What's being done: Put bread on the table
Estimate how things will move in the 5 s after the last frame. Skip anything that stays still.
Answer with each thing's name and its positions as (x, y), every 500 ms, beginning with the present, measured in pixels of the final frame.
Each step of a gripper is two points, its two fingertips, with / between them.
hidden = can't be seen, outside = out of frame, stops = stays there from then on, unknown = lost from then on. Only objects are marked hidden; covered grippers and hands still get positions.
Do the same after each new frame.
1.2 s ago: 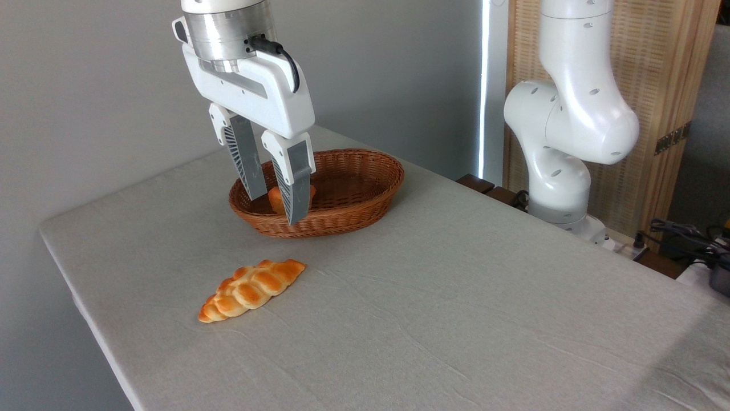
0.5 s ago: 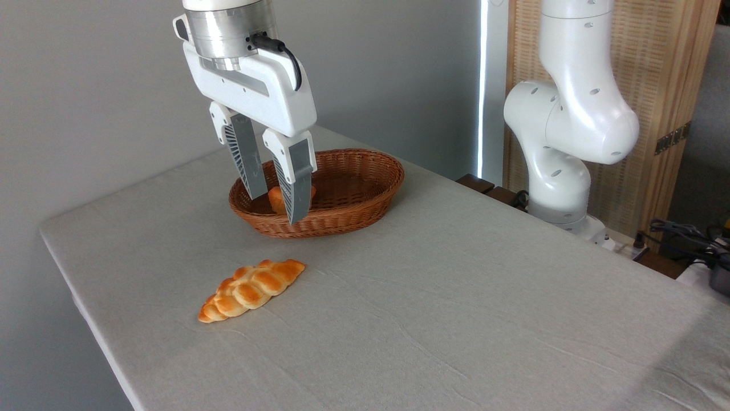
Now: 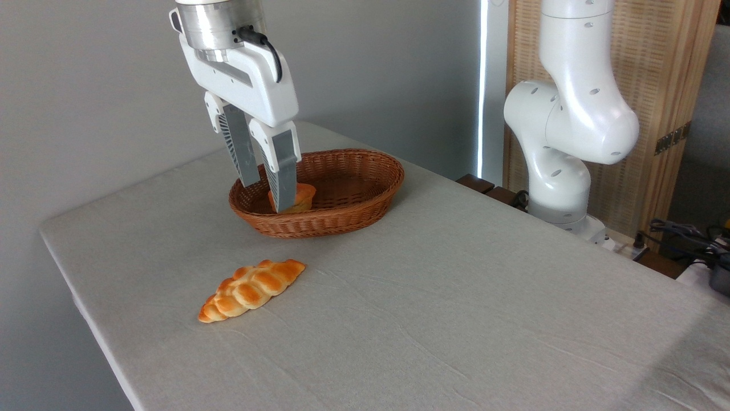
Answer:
round orange muffin bread: (292, 199) (292, 199) (292, 199) (292, 199) (292, 199) (292, 199) (290, 199) (286, 185) (290, 195) (305, 259) (318, 302)
robot gripper: (251, 184)/(284, 211) (258, 165)/(283, 191) (269, 160)/(286, 182) (284, 173)/(296, 193) (286, 182)/(295, 202) (285, 191)/(292, 210) (286, 196)/(290, 205) (282, 182)/(285, 189) (285, 189)/(289, 196) (298, 252)/(304, 261) (294, 265)/(307, 278)

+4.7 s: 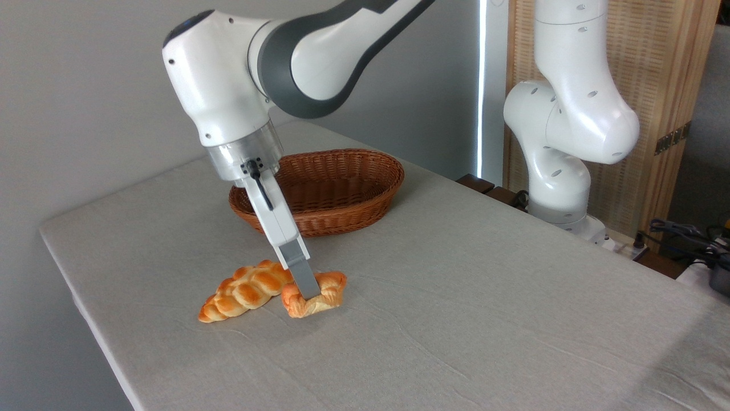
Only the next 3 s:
round orange muffin bread: (314, 293) (321, 308) (328, 323) (334, 335) stops
robot gripper: (306, 288)/(311, 297) (286, 249)/(303, 265) (266, 211)/(295, 233) (250, 181)/(289, 208) (253, 184)/(292, 210) stops

